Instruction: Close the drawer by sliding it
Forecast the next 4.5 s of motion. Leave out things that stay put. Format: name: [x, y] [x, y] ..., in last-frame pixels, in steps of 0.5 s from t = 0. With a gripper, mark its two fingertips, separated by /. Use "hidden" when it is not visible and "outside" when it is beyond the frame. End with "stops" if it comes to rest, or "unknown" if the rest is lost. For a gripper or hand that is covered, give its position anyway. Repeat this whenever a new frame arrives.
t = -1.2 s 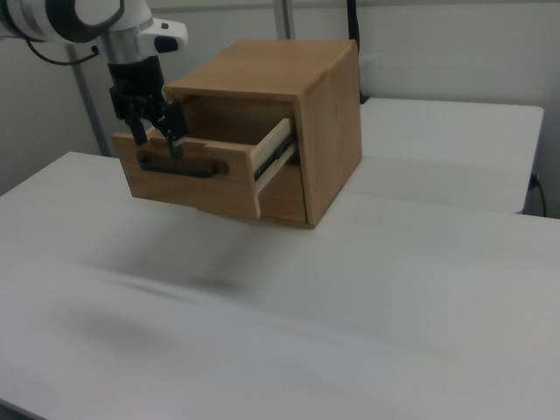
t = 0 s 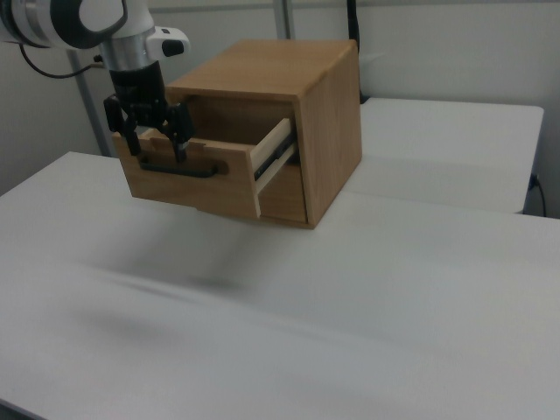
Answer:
wooden drawer with black handle: [204, 164] [206, 160] [208, 157] [212, 152] [222, 143] [231, 133] [236, 129] stops
gripper: [182, 161]/[140, 155] [165, 189]/[142, 184] [166, 183]/[165, 182] [183, 167]/[183, 167] [199, 155]/[199, 155] [218, 131]/[218, 131] [224, 127]/[224, 127] [201, 138]/[201, 138] [161, 153]/[159, 153] [171, 156]/[145, 150]

